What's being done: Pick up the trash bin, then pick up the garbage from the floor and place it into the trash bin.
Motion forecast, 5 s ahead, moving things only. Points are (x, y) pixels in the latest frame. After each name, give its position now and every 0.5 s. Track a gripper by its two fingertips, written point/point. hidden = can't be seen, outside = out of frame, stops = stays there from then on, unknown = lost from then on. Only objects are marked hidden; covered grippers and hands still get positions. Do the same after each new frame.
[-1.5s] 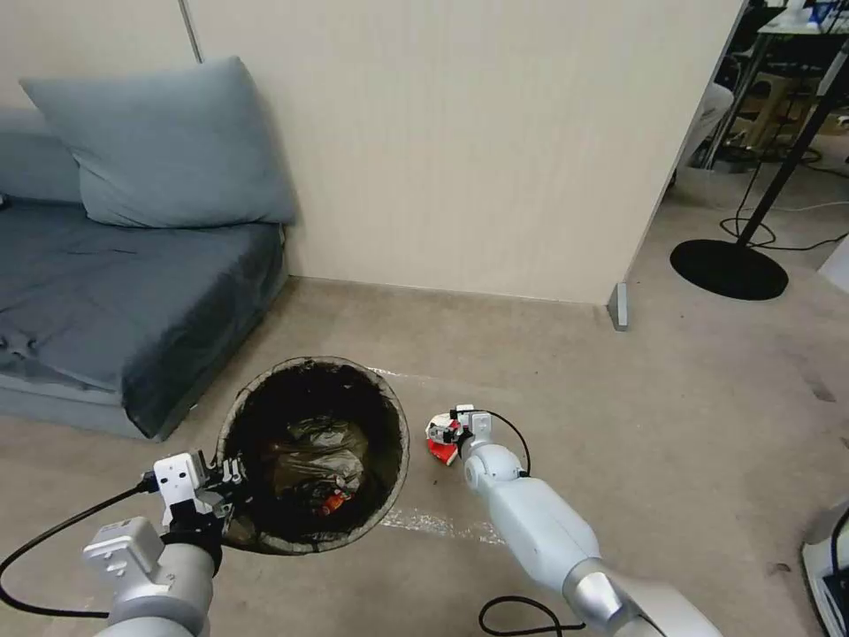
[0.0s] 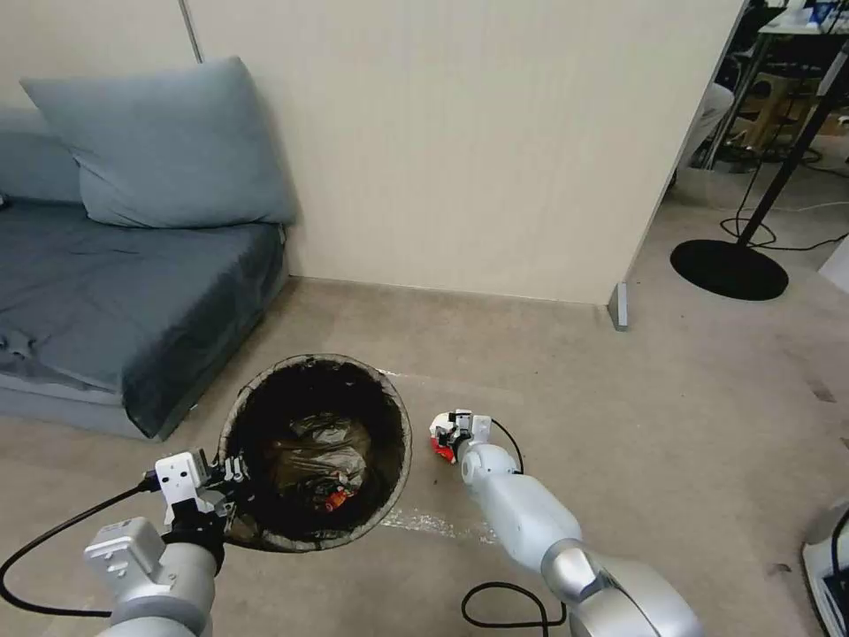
crushed red and white paper cup: (448, 437) (455, 417) (465, 394) (463, 355) (442, 323) (380, 340) (328, 393) (321, 431) (328, 456) (332, 472) (333, 473)
robot's right gripper: (452, 428)/(434, 427) (448, 428)/(448, 428) (463, 408)/(462, 408) (466, 371)/(466, 371) (468, 338)/(468, 338) (390, 357)/(390, 357) (333, 431)/(333, 431) (326, 452)/(326, 452) (328, 441)/(307, 465) (340, 421)/(293, 473) (384, 370)/(333, 421)

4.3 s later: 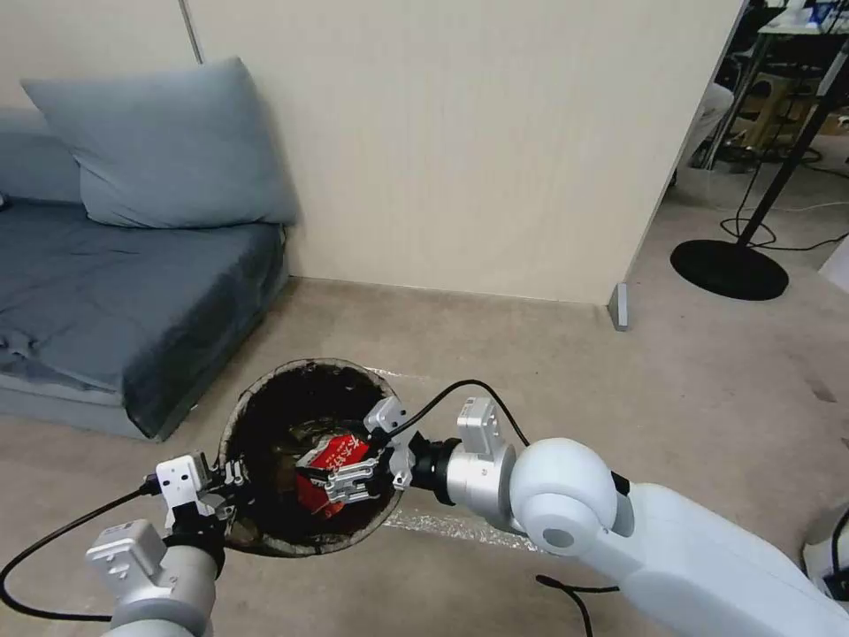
crumpled white tissue: hidden hidden hidden hidden hidden hidden hidden (15, 487) (103, 430) (162, 402) (220, 375)
robot's right gripper: (336, 429)/(299, 470) (361, 385)/(309, 440) (440, 325)/(388, 361) (531, 316)/(477, 341) (576, 362)/(514, 381) (601, 400)/(530, 409) (620, 402)/(543, 408) (622, 404)/(546, 409) (618, 403)/(543, 408) (614, 406)/(540, 412) (612, 408)/(539, 412)

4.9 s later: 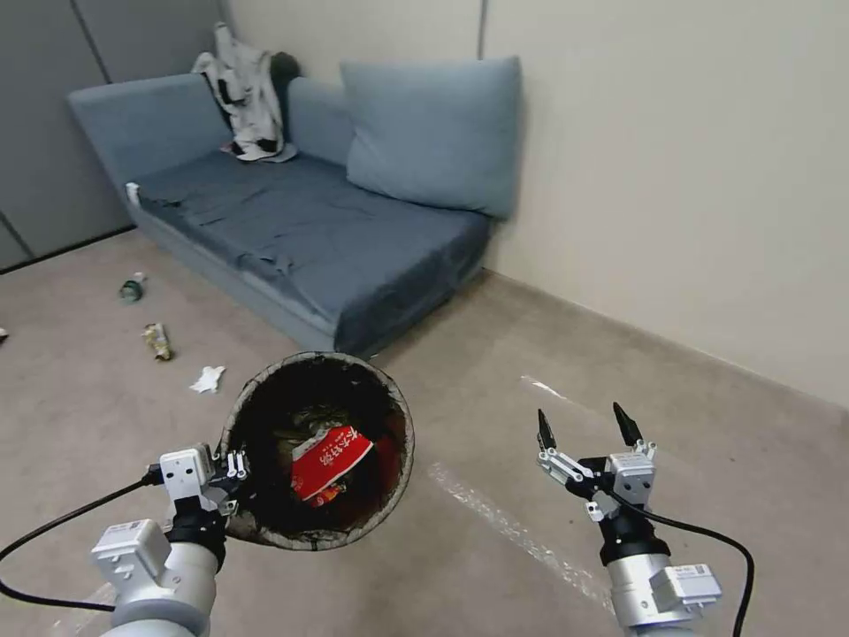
crumpled white tissue: (208, 380) (262, 360) (308, 347) (359, 338) (403, 336) (450, 336) (458, 341) (466, 345) (474, 350) (476, 365) (479, 384)

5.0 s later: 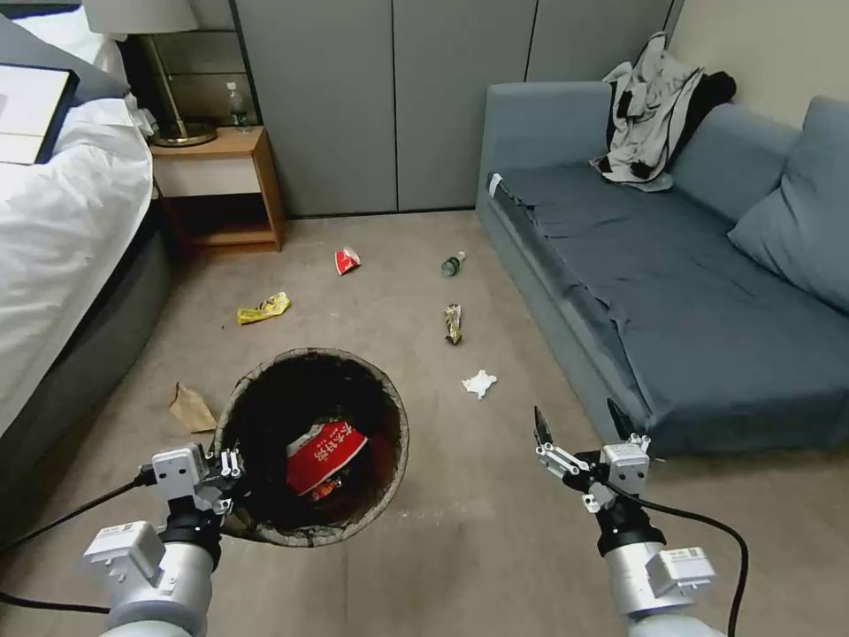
crumpled white tissue: (479, 384) (481, 403) (484, 425) (489, 452) (492, 472) stops
robot's right gripper: (606, 403)/(535, 409) (606, 403)/(535, 409) (604, 403)/(533, 409) (604, 403)/(533, 409) (604, 403)/(533, 409) (603, 397)/(533, 407) (575, 405)/(516, 418) (533, 418)/(484, 433) (516, 431)/(474, 443) (519, 442)/(479, 450) (524, 445)/(484, 452)

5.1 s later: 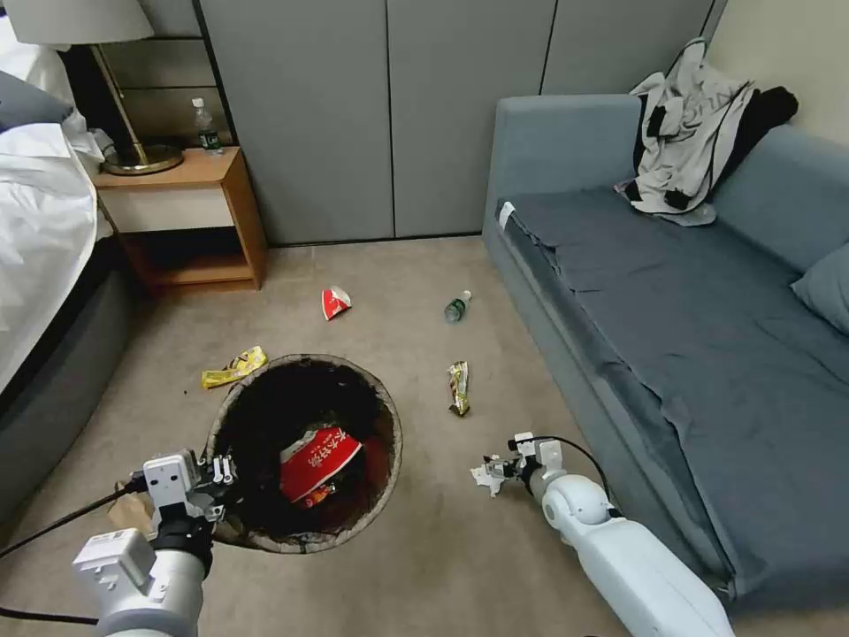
crumpled white tissue: (492, 475) (492, 475) (492, 475) (492, 475) (492, 475) (497, 468) (503, 458) (509, 449) (483, 389) (435, 381) (370, 411)
robot's right gripper: (523, 447)/(483, 453) (518, 456)/(478, 463) (517, 463)/(478, 469) (515, 467)/(476, 473) (515, 469)/(476, 475) (506, 469)/(478, 474) (495, 471)/(488, 472) (502, 449)/(502, 449) (481, 383)/(481, 383) (429, 366)/(429, 366) (364, 395)/(364, 395)

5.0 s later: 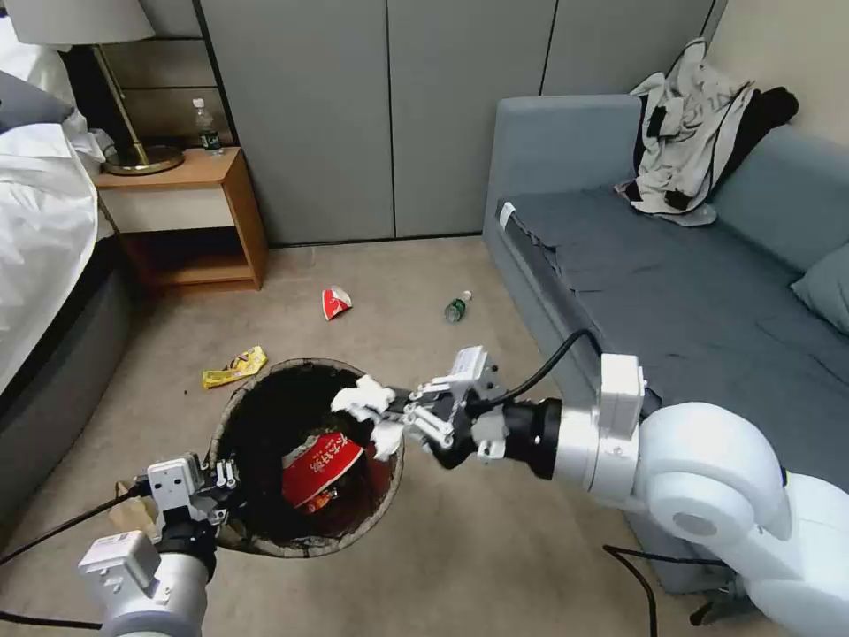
crumpled white tissue: (370, 411) (317, 460) (318, 453) (306, 446) (306, 496) (299, 496) stops
robot's right gripper: (364, 395)/(364, 395) (307, 448)/(307, 448) (307, 446)/(307, 446) (309, 435)/(300, 450) (312, 417)/(282, 469) (318, 405)/(275, 478) (315, 367)/(263, 448) (409, 312)/(357, 369) (492, 318)/(436, 354) (538, 354)/(475, 379) (571, 388)/(503, 407)

